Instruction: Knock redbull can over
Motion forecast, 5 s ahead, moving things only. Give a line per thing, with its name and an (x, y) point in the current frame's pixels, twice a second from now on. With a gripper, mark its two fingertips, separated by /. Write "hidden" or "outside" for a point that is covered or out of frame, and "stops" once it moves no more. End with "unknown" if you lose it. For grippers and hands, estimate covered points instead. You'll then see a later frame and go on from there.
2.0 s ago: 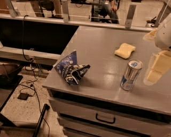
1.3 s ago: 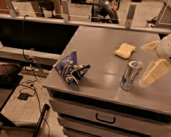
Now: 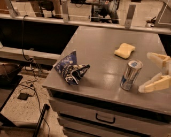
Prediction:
silver and blue Red Bull can: (131, 75) (131, 75) (131, 75) (131, 75) (131, 75) (131, 75) (131, 75) (131, 75) (131, 74) (132, 70) (134, 63)
robot gripper with yellow fingers: (148, 55)/(140, 90) (147, 54)/(139, 89) (145, 54)/(135, 89) (142, 53)/(133, 90) (141, 55)/(132, 90) (140, 58)/(131, 92) (139, 60)/(131, 93) (138, 62)/(130, 93) (135, 66)/(127, 85) (133, 66)/(126, 77) (134, 59)/(129, 70)

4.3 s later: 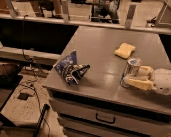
silver and blue Red Bull can: (131, 72) (133, 65) (137, 63) (141, 64) (145, 64) (138, 72) (131, 79) (131, 79) (133, 78) (134, 81) (135, 85)
robot gripper with yellow fingers: (132, 68)/(125, 79) (134, 62)/(128, 73) (136, 59)/(132, 71) (139, 59)/(138, 71) (141, 59)/(144, 72) (135, 66)/(138, 79) (128, 72)/(132, 86) (127, 70)/(134, 90) (125, 59)/(141, 100) (126, 58)/(143, 99) (128, 54)/(145, 95)

